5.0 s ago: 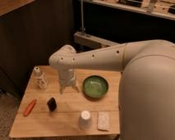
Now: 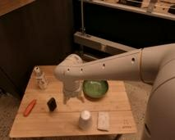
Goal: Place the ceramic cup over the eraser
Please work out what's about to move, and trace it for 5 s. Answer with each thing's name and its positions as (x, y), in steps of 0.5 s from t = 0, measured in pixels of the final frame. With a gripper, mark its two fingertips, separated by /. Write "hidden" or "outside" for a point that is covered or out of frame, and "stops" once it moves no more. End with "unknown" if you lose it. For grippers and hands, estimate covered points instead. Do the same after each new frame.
robot's right gripper: (65, 102)/(83, 100) (67, 105)/(85, 103) (70, 108)/(88, 106) (71, 110)/(89, 109) (71, 112)/(89, 110) (73, 111)/(91, 110) (78, 111)/(96, 111) (78, 113)/(96, 113) (76, 114)/(94, 114) (76, 115)/(93, 116) (76, 116)/(91, 116)

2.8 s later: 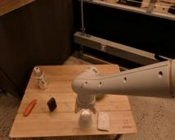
white ceramic cup: (86, 120) (86, 120) (85, 120) (85, 120) (85, 120) (83, 120) (81, 119) (79, 118) (77, 117) (76, 115) (76, 111)
robot's right gripper: (76, 111)/(94, 110) (78, 112)/(96, 113) (77, 113)/(95, 114) (76, 115)/(93, 115) (76, 116)/(92, 116) (78, 116)/(89, 116) (79, 115)/(86, 115) (77, 113)/(84, 113) (76, 112)/(83, 111) (71, 110)/(85, 109) (70, 105)/(84, 104)

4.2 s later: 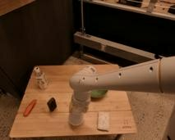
white ceramic cup: (76, 117) (76, 113) (76, 109) (74, 108) (63, 100) (58, 95) (55, 94) (53, 96) (51, 97) (50, 99) (50, 100)
robot's right gripper: (74, 110)/(83, 110) (71, 108)/(84, 107) (71, 104)/(80, 103) (75, 102)/(77, 101) (65, 95)/(66, 94) (57, 89)/(59, 88) (55, 89)/(56, 88) (53, 90)/(54, 89) (49, 91)/(53, 91) (49, 93)/(51, 93) (47, 95)/(54, 94)

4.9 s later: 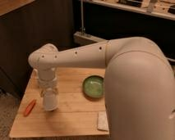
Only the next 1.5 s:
robot's right gripper: (48, 94)/(53, 94) (45, 96)/(55, 94) (40, 97)/(58, 94) (40, 98)/(57, 94)

